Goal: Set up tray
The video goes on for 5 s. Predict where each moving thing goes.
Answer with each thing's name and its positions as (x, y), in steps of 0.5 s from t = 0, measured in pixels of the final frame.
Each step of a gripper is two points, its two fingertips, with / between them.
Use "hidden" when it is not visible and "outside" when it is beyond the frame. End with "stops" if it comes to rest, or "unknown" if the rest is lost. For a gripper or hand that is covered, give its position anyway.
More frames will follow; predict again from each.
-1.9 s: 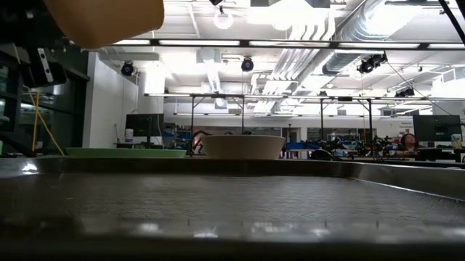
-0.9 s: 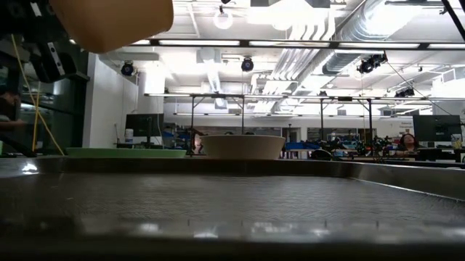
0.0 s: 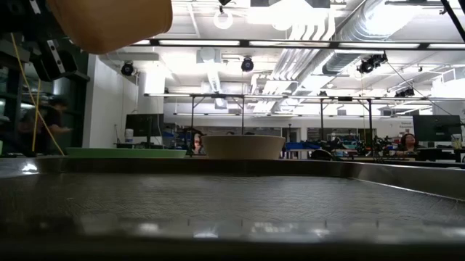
peach plastic mug: (111, 1) (110, 2) (106, 2) (103, 0) (105, 0) (107, 1) (107, 3) (104, 8) (114, 26) (130, 43) (137, 40)
robot's left gripper: outside (91, 10)/outside (89, 9)/outside (88, 1)/outside (88, 0)/outside (88, 0)/outside (89, 3)/outside (89, 7)/outside (97, 16)/(94, 8) (107, 26)/(104, 20) (110, 20)/(107, 15)

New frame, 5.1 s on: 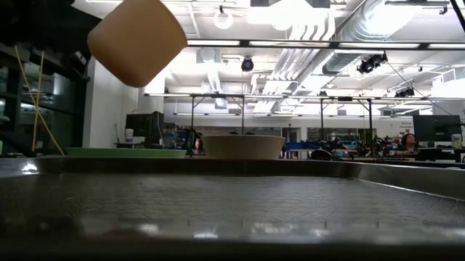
peach plastic mug: (138, 39) (139, 33) (142, 18) (142, 18) (142, 18) (143, 21) (145, 22) (145, 21) (149, 21) stops
robot's left gripper: (110, 19)/(107, 13) (111, 11)/(108, 5) (111, 0)/outside (111, 0)/outside (111, 0)/outside (112, 2)/outside (110, 1)/outside (110, 1)/outside outside outside (30, 25)/(10, 5)
robot's right gripper: outside outside outside/(188, 7) outside/(185, 13) (170, 12)/(175, 26) (170, 28)/(171, 29) (171, 29)/(171, 29) (170, 29)/(170, 29) (172, 29)/(172, 29) (177, 34)/(177, 34) (172, 22)/(172, 22)

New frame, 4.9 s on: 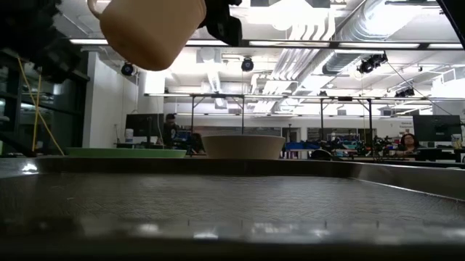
peach plastic mug: (153, 20) (145, 14) (136, 7) (127, 11) (118, 31) (112, 53) (102, 75) (91, 101) (89, 114) (88, 124) (87, 127)
robot's left gripper: (41, 7)/outside (8, 60)/outside outside outside outside outside stops
robot's right gripper: (175, 25)/(175, 25) (162, 15)/(162, 15) (153, 10)/(153, 10) (157, 18)/(157, 18) (141, 36)/(141, 36) (137, 46)/(137, 46) (126, 73)/(126, 73) (119, 96)/(119, 96) (117, 106)/(117, 106) (112, 112)/(112, 112) (110, 112)/(110, 112)

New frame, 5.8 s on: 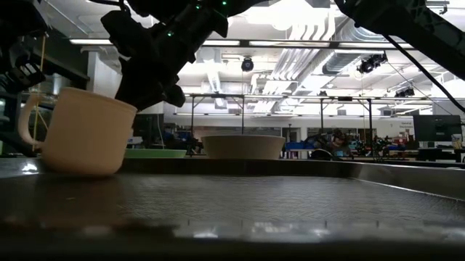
peach plastic mug: (86, 132) (86, 135) (85, 136) (85, 136) (85, 136) (85, 136) (83, 136) (79, 135) (76, 136) (72, 136) (68, 136)
robot's right gripper: (113, 114)/(115, 115) (110, 111)/(115, 115) (101, 102)/(110, 109) (116, 68)/(123, 78) (149, 91)/(156, 99) (146, 123)/(153, 130) (127, 115)/(135, 123) (120, 110)/(128, 119) (116, 109)/(125, 118) (107, 110)/(116, 120) (146, 124)/(153, 132)

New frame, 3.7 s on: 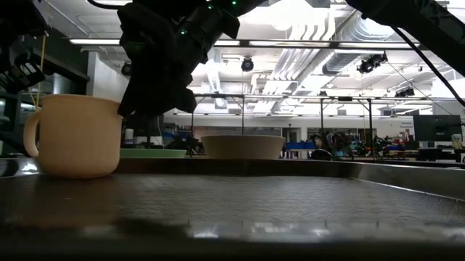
peach plastic mug: (78, 136) (74, 136) (70, 136) stops
robot's left gripper: outside outside (1, 54)/outside (0, 54)/outside outside (10, 26)/outside (49, 24)/(36, 12) (83, 4)/outside outside outside outside
robot's right gripper: (121, 111)/(130, 120) (115, 118)/(124, 126) (114, 115)/(123, 124) (156, 119)/(163, 127) (165, 75)/(171, 84) (172, 36)/(179, 46) (197, 12)/(201, 24) outside/(211, 10) outside/(215, 5) outside outside

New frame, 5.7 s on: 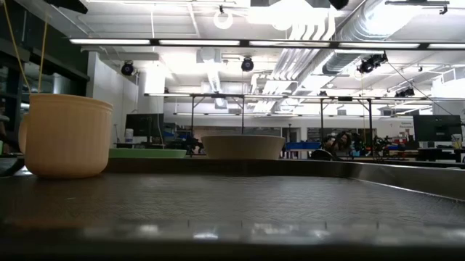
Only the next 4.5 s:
robot's left gripper: (86, 5)/(82, 1) (85, 9)/(82, 6) (87, 16)/(84, 14) (85, 23)/(82, 20) (84, 25)/(81, 22) (91, 43)/(89, 42) (113, 80)/(111, 81) (124, 91)/(121, 90) (93, 118)/(91, 117) (74, 115)/(75, 115)
robot's right gripper: outside outside outside/(319, 10) (323, 2)/(319, 15) (328, 22)/(325, 34) (348, 29)/(345, 40) (360, 33)/(358, 44) (363, 35)/(360, 46) stops

